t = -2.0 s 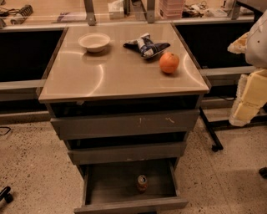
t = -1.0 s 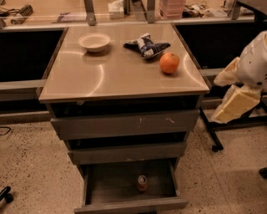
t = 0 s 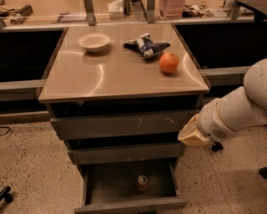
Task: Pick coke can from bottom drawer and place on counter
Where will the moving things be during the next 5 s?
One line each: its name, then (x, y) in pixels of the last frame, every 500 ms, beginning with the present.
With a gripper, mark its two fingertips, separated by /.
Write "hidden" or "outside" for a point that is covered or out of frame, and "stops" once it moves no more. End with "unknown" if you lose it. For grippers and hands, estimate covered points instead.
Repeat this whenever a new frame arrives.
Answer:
robot gripper: (179, 140)/(179, 136) (181, 143)/(180, 140) (188, 159)/(188, 155) (195, 174)/(195, 171) (194, 181)/(195, 177) (189, 185)/(190, 181) (181, 188)/(182, 183) (171, 189)/(171, 186) (169, 188)/(169, 185) (165, 187)/(165, 183) (158, 183)/(159, 181)

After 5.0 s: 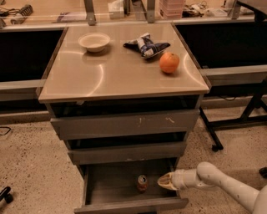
robot gripper: (158, 183)/(159, 181) (156, 183)/(156, 179) (154, 183)/(155, 180) (153, 185)/(154, 180) (151, 186)/(153, 180) (149, 191)/(152, 174) (147, 190)/(150, 172) (143, 190)/(146, 171) (141, 191)/(144, 173) (139, 191)/(142, 175) (139, 190)/(142, 175)

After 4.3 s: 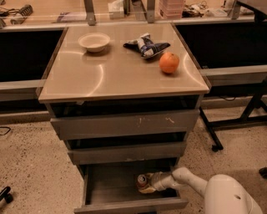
red coke can: (142, 183) (142, 182) (142, 182) (140, 180) (134, 173) (129, 169) (128, 167) (127, 163) (122, 155) (119, 152) (116, 149)
robot gripper: (139, 191)/(142, 175) (139, 190)/(142, 175) (139, 190)/(142, 175) (137, 188)/(140, 172) (130, 182)/(134, 166) (125, 178)/(129, 161) (124, 176)/(128, 159) (122, 173)/(127, 155) (117, 166)/(122, 148) (113, 163)/(119, 145) (110, 160)/(116, 141)

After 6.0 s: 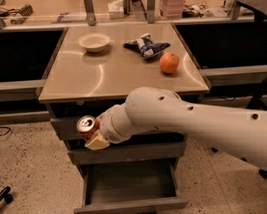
red coke can: (91, 131) (95, 121) (100, 111) (103, 101) (106, 91) (111, 81) (120, 72) (127, 71) (130, 71) (132, 71) (133, 70)
robot gripper: (86, 146)/(92, 122) (89, 136)/(96, 113) (93, 126)/(101, 103) (95, 115)/(103, 93) (97, 104)/(106, 83) (100, 92)/(110, 72) (109, 81)/(118, 64) (116, 78)/(124, 62) (119, 77)/(127, 62) (121, 76)/(129, 62) (123, 76)/(131, 61)

